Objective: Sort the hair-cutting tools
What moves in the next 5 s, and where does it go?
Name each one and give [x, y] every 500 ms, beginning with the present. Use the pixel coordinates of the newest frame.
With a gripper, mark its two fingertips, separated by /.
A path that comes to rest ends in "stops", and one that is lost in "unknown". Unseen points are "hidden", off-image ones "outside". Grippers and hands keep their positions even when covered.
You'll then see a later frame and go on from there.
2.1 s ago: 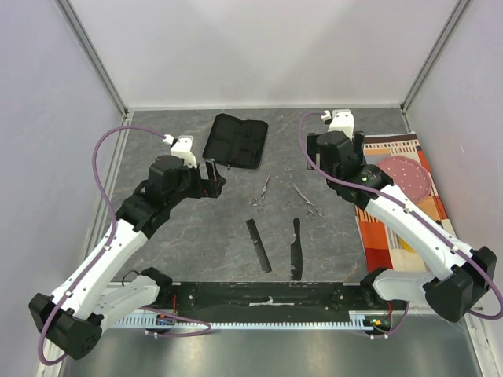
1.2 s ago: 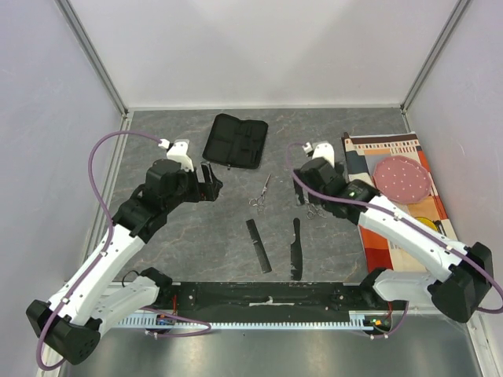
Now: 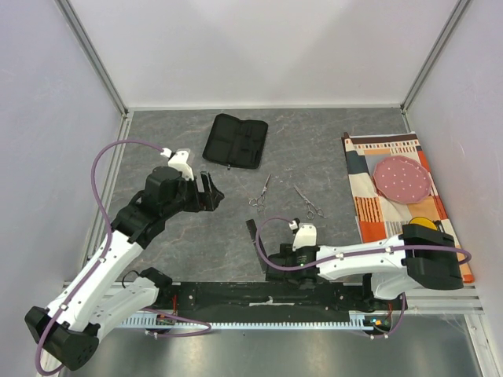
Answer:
black comb with handle: [296, 249] [296, 249] [293, 251] [290, 258] [288, 261] [289, 254] [280, 248] [267, 255] [259, 257] stops
robot's left gripper: [201, 194]/[223, 195] [202, 197]/[224, 198] [203, 198]/[225, 199] [204, 199]/[225, 200] [211, 203]/[231, 205] [237, 222]/[251, 224] [254, 230]/[266, 226] [257, 230]/[268, 226] [256, 231]/[267, 227] [247, 225]/[262, 222] [241, 228]/[258, 224]
robot's right gripper: [286, 269]/[309, 272] [288, 275]/[305, 277] [293, 276]/[303, 278] [289, 289]/[299, 289] [291, 286]/[302, 286] [291, 275]/[302, 274] [284, 270]/[294, 269] [269, 274]/[280, 271] [261, 275]/[272, 272] [263, 281]/[273, 278] [264, 281]/[274, 278]

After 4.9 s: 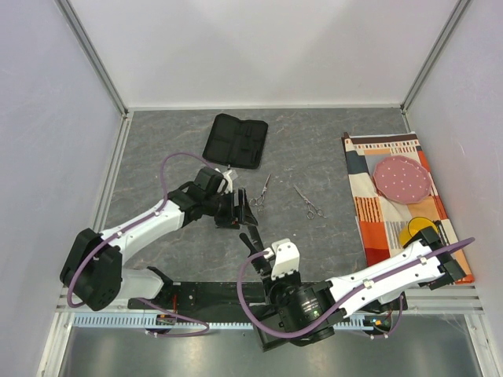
black comb with handle: [260, 262] [258, 254] [251, 248] [248, 248] [244, 237] [240, 207] [237, 180] [237, 168] [236, 164] stops
robot's left gripper: [240, 227]/[257, 224] [245, 233]/[260, 230] [248, 237]/[257, 234] [251, 235]/[255, 233] [252, 226]/[252, 226] [233, 187]/[233, 187] [226, 156]/[226, 156] [227, 150]/[227, 150] [223, 144]/[223, 144] stops
robot's right gripper: [264, 282]/[275, 279] [262, 275]/[273, 272] [257, 275]/[268, 272] [254, 281]/[265, 278] [252, 282]/[267, 278] [273, 200]/[297, 202] [275, 167]/[291, 171] [268, 167]/[273, 167] [266, 167]/[269, 166] [258, 172]/[261, 171] [256, 170]/[257, 169]

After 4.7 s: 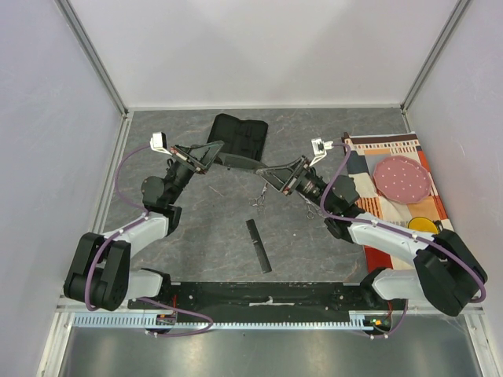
black comb with handle: [236, 161] [236, 161] [247, 154] [262, 149] [269, 151] [270, 153] [270, 153] [278, 151] [292, 153] [302, 184] [299, 208]
open black zip case: [235, 141] [235, 141] [235, 141] [235, 141] [235, 141] [236, 141] [238, 140] [243, 143] [253, 159] [269, 211] [267, 235]
robot's left gripper: [222, 142]/[222, 142] [221, 143]/[220, 143] [218, 149]/[219, 142] [209, 164]/[219, 149] [211, 176]/[222, 162] [212, 166]/[222, 151] [214, 155]/[215, 152] [211, 149]/[211, 149] [223, 153]/[224, 153] [235, 198]/[235, 198] [234, 221]/[235, 221]
robot's right gripper: [257, 172]/[258, 171] [256, 169]/[256, 169] [264, 164]/[264, 164] [290, 156]/[290, 156] [292, 161]/[292, 161] [290, 162]/[290, 162] [289, 162]/[289, 162] [291, 164]/[291, 164] [314, 156]/[314, 156] [319, 187]/[319, 187] [316, 209]/[316, 209]

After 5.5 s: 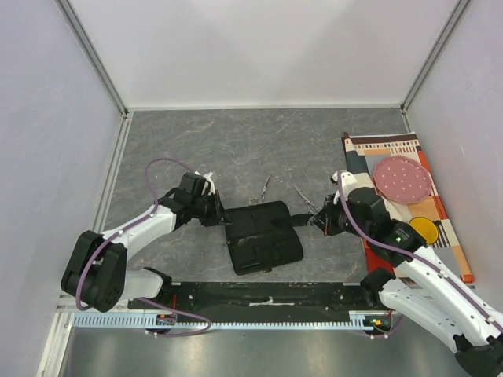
black comb with handle: [295, 221] [289, 218] [286, 221] [286, 221] [283, 219] [278, 218] [280, 213] [281, 215] [279, 222] [264, 230] [247, 224]
open black zip case: [263, 238] [263, 237] [262, 237] [259, 231] stops
robot's left gripper: [230, 222]/[230, 222] [229, 221]/[230, 221] [228, 221]/[229, 221] [226, 215]/[226, 215] stops
robot's right gripper: [310, 219]/[310, 219] [308, 217]/[308, 217] [308, 222]/[308, 222] [309, 226]/[309, 226] [308, 226]/[308, 226] [303, 229]/[303, 229] [304, 215]/[304, 215] [305, 225]/[305, 225] [305, 230]/[305, 230] [288, 246]/[288, 246] [261, 227]/[261, 227]

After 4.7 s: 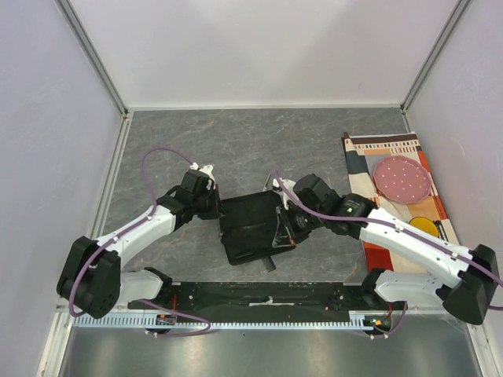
black comb with handle: [253, 233] [242, 217] [241, 207] [262, 203] [280, 212] [283, 208] [283, 208] [281, 211] [274, 211] [265, 210] [257, 209]
robot's right gripper: [273, 245]/[273, 245] [258, 216]/[258, 216] [259, 201]/[259, 201] [293, 189]/[293, 189] [299, 204]/[299, 204] [302, 200]/[302, 200] [302, 203]/[302, 203] [304, 207]/[304, 207] [299, 216]/[299, 216] [285, 203]/[285, 203] [277, 205]/[277, 205]

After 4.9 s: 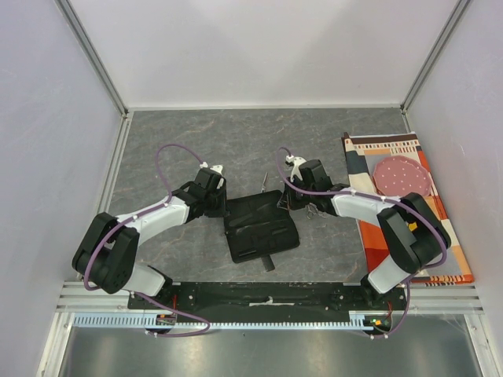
black comb with handle: [257, 209] [255, 212] [254, 214] [253, 206] [251, 200] stops
open black zip case: [261, 226] [261, 227] [260, 229] [259, 221] [257, 214] [257, 210] stops
straight black comb: [260, 245] [260, 247] [259, 248] [259, 248] hidden hidden hidden hidden hidden hidden [259, 267]
robot's left gripper: [228, 213]/[229, 213] [227, 213]/[227, 213] [228, 213]/[229, 213] [228, 206]/[229, 206] [225, 198]/[226, 198] stops
robot's right gripper: [278, 205]/[278, 205] [276, 208]/[276, 208] [272, 218]/[288, 216] [259, 245]/[277, 236] [259, 267]/[279, 259] [259, 267]/[274, 261] [261, 274]/[268, 271] [270, 292]/[280, 286] [259, 292]/[276, 283] [261, 290]/[276, 283] [265, 293]/[274, 290]

